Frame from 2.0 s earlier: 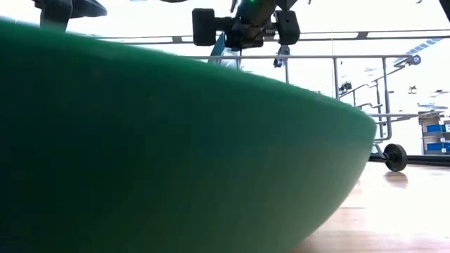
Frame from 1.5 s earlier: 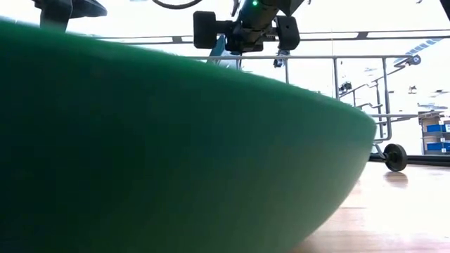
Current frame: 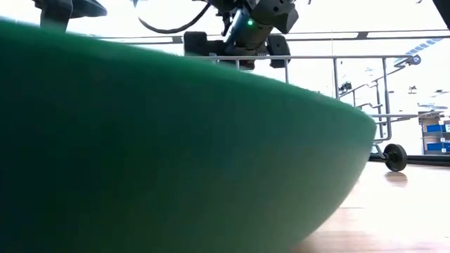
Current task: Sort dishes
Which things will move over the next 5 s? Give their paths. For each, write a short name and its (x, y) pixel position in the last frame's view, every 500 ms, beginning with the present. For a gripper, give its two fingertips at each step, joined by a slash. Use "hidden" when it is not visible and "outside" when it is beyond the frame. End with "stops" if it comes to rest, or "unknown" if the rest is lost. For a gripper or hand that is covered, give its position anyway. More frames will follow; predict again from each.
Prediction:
robot's left gripper: (109, 8)/(109, 8) (109, 8)/(109, 8) (109, 8)/(109, 8) (109, 8)/(109, 8) (109, 8)/(109, 8) (109, 8)/(109, 8) (109, 8)/(109, 8) (109, 8)/(109, 8) (109, 8)/(109, 8) (109, 5)/(109, 5) outside
robot's right gripper: (225, 74)/(225, 74) (224, 81)/(225, 81) (223, 81)/(225, 81) (215, 87)/(223, 88) (213, 84)/(226, 85) (208, 79)/(225, 82) (205, 72)/(223, 76) (208, 63)/(225, 68) (231, 42)/(247, 49) (266, 27)/(280, 34) outside/(310, 4)

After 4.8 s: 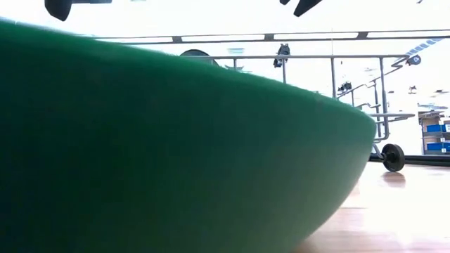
robot's left gripper: outside outside (97, 8)/(97, 8) outside outside outside outside outside outside outside outside
robot's right gripper: (283, 6)/(295, 16) outside outside/(352, 12) (353, 10)/(352, 40) (406, 20)/(397, 61) outside outside outside (336, 8)/(344, 74) (242, 28)/(276, 89) (238, 64)/(279, 121)

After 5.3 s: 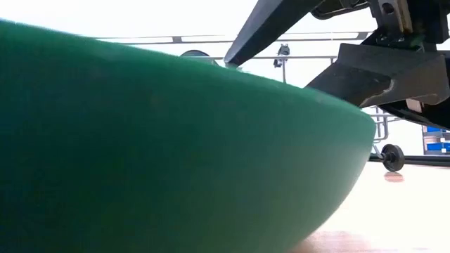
green plate: (162, 148) (162, 146) (168, 142) (188, 128) (173, 135) (163, 140) (153, 145) (160, 138) (169, 130) (173, 127) (179, 124)
robot's right gripper: (232, 68)/(274, 124) (213, 63)/(278, 143) (201, 95)/(267, 162) (203, 124)/(267, 181) (181, 112)/(242, 169) (174, 113)/(229, 163) (185, 124)/(231, 164) (180, 117)/(233, 166) (174, 111)/(232, 165) (172, 111)/(230, 166) (165, 113)/(223, 166)

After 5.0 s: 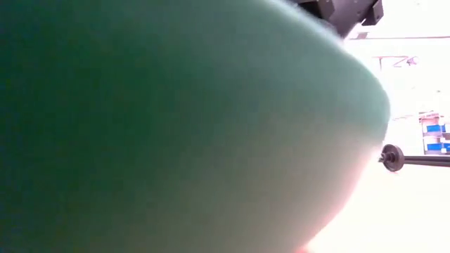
brown plate with white flower: hidden hidden hidden hidden hidden (144, 94) (144, 89) (143, 85) (137, 81) (128, 77) (125, 75)
green plate: (179, 124) (179, 124) (159, 135) (143, 146) (138, 154) (131, 156) stops
robot's left gripper: outside outside outside outside outside outside outside outside outside outside (62, 32)/outside
robot's right gripper: (165, 113)/(223, 166) (181, 136)/(219, 168) (210, 159)/(212, 160) (201, 130)/(201, 130) (191, 104)/(191, 104) (182, 50)/(182, 50) (183, 41)/(183, 41) (182, 42)/(182, 42) (178, 34)/(178, 34) (174, 27)/(174, 27) (174, 26)/(174, 26)

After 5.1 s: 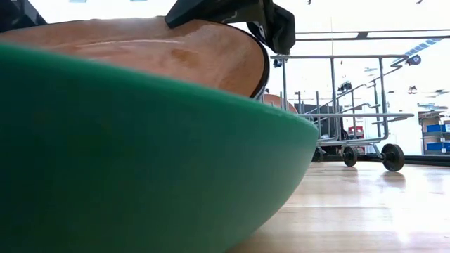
brown plate with white flower: (124, 74) (117, 70) (110, 66) (119, 57) (111, 42) (118, 25) (125, 28) (124, 22) (123, 15) (143, 12) (174, 9)
green plate: (131, 156) (132, 158) (132, 160) (135, 173) stops
robot's left gripper: (57, 39)/outside (64, 64)/(27, 34) (57, 45)/(52, 39) (75, 25)/(72, 22) outside outside outside outside outside outside outside
robot's right gripper: (172, 24)/(172, 24) (161, 6)/(161, 6) (160, 3)/(160, 3) outside outside outside outside outside outside outside outside

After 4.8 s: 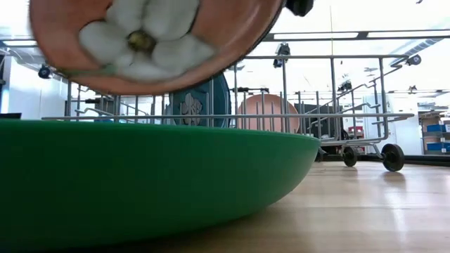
brown plate with white flower: (158, 11) (197, 6) (235, 1) (258, 5) (275, 31) (264, 48) (259, 49) (256, 60) (256, 66) (256, 69) (255, 70)
robot's left gripper: outside outside outside outside/(60, 8) outside/(66, 7) (83, 10)/(68, 19) stops
robot's right gripper: outside outside outside outside (289, 22)/(293, 23) (278, 42)/(281, 43) (273, 41)/(276, 42) (269, 50)/(272, 50) (269, 57)/(272, 57) (267, 64)/(272, 65) (267, 66)/(272, 67)

